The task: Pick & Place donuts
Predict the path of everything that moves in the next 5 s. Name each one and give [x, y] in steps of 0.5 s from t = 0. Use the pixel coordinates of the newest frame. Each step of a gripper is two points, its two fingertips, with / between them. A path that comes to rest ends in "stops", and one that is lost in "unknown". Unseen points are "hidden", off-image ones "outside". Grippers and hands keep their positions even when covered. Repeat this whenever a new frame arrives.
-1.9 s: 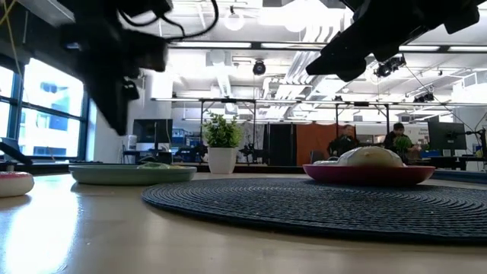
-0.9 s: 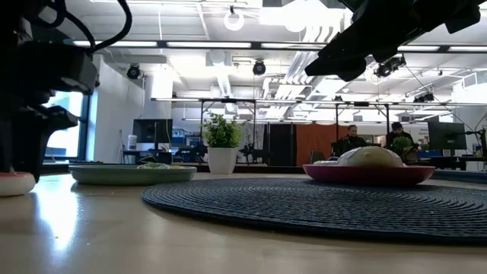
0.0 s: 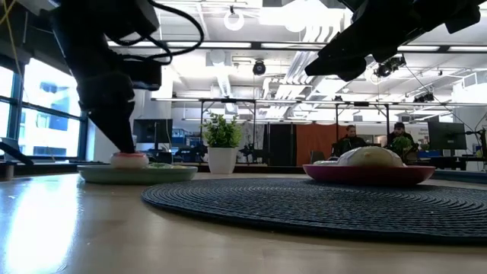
pink frosted donut: [129, 161] [132, 158] [122, 167] [122, 172] stops
green donut: hidden hidden hidden hidden hidden hidden hidden [275, 65] [148, 123] [132, 152] hidden
robot's left gripper: [132, 154]/[132, 154] [135, 150]/[135, 150] [129, 158]/[128, 159] [140, 146]/[141, 148] [166, 124]/[168, 125] [165, 124]/[168, 125] [166, 121]/[168, 122] [162, 53]/[166, 53] [141, 33]/[146, 31] [131, 44]/[135, 42] [130, 45]/[134, 43]
robot's right gripper: [319, 56]/[307, 70] [319, 57]/[307, 70] [322, 56]/[308, 70] [413, 74]/[392, 90] outside outside outside [280, 67]/[280, 67] [154, 119]/[154, 119] [132, 151]/[138, 152] [140, 149]/[152, 150]

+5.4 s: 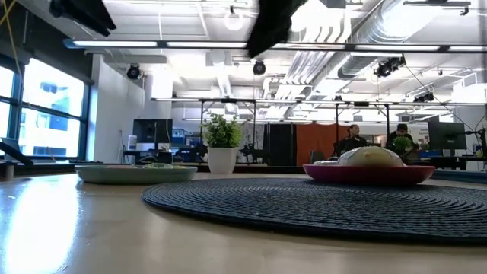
robot's left gripper: [111, 35]/[116, 30] [118, 19]/[113, 6] [122, 46]/[117, 36] [124, 69]/[119, 60] [120, 70]/[111, 60] stops
robot's right gripper: [242, 57]/[243, 62] [341, 10]/[335, 19] [387, 26]/[378, 36] [386, 41]/[378, 51] stops

